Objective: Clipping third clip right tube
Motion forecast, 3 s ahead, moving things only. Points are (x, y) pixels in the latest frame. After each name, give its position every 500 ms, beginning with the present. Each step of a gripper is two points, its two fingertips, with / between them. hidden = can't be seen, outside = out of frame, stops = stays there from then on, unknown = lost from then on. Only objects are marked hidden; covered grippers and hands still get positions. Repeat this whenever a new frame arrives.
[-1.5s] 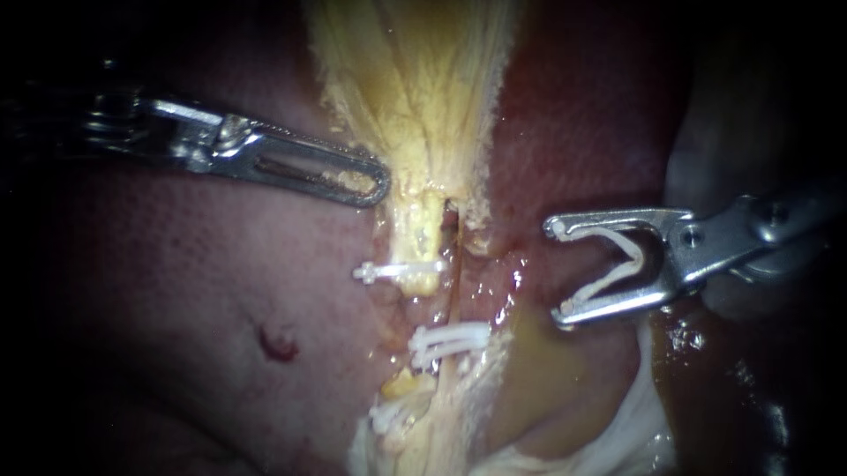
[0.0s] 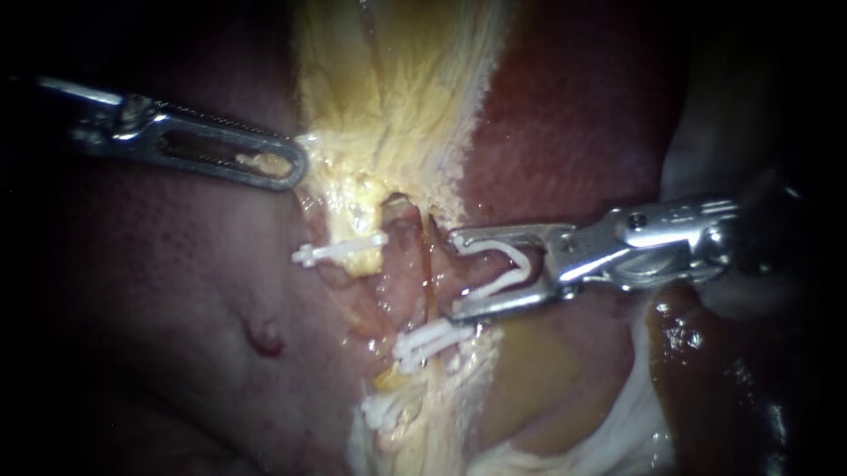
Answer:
white surgical clip: (492, 271) (455, 268) (439, 269) (441, 274) (446, 273) (454, 268) (458, 257)
right gripper: (450, 237)/(447, 315) (410, 235)/(410, 307) (393, 239)/(396, 306) (390, 245)/(397, 315) (390, 245)/(402, 313) (396, 251)/(409, 299) (396, 258)/(400, 275)

